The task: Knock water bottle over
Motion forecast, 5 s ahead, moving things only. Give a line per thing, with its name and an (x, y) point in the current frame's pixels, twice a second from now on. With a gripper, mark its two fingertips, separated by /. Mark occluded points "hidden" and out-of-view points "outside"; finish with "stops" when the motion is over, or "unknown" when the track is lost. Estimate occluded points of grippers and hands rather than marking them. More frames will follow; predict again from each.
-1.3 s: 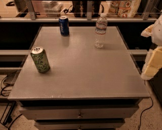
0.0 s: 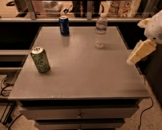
clear plastic water bottle: (101, 31) (101, 31) (101, 31) (101, 31) (101, 31) (99, 31) (97, 31) (94, 31) (95, 31) (99, 31) (103, 34)
robot gripper: (129, 62)/(138, 25) (126, 57)/(137, 22) (123, 55)/(135, 22) (113, 51)/(128, 22) (104, 47)/(119, 22) (97, 42)/(109, 22) (90, 37)/(100, 22) (88, 33)/(95, 22) (89, 32)/(94, 22) (93, 33)/(97, 23) (96, 37)/(98, 27)

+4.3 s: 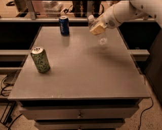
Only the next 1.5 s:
clear plastic water bottle: (98, 30) (102, 33) (105, 40) (107, 46)
robot gripper: (92, 32)/(96, 22) (95, 36)/(98, 26) (98, 44)/(100, 34) (101, 52)/(101, 42)

